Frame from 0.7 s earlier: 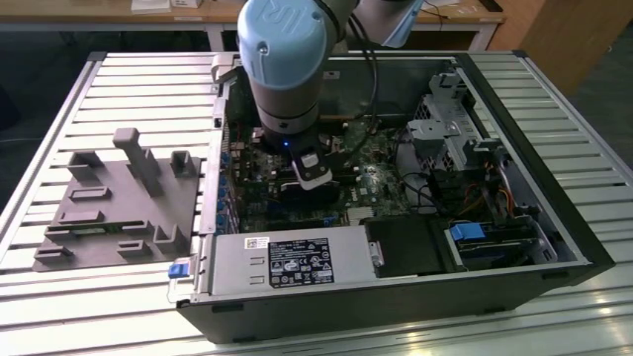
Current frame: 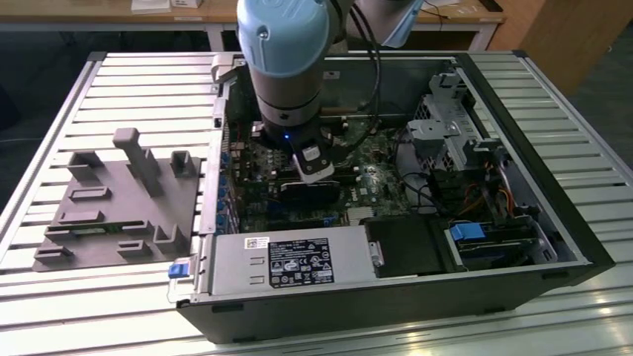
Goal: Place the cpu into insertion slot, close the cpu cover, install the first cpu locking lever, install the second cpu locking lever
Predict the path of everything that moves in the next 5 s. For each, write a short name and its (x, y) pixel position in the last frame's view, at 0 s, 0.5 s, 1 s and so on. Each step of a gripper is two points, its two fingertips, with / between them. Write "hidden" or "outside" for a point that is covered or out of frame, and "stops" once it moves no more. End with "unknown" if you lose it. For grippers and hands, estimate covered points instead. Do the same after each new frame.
gripper: (295, 156)/(295, 156) (298, 155)/(298, 155) (303, 157)/(303, 157) (309, 160)/(309, 160) (316, 161)/(315, 161) (320, 160)/(320, 160) (322, 159)/(322, 159) (324, 155)/(323, 155) (324, 151)/(324, 151) (324, 148)/(324, 148) (325, 146)/(324, 146)

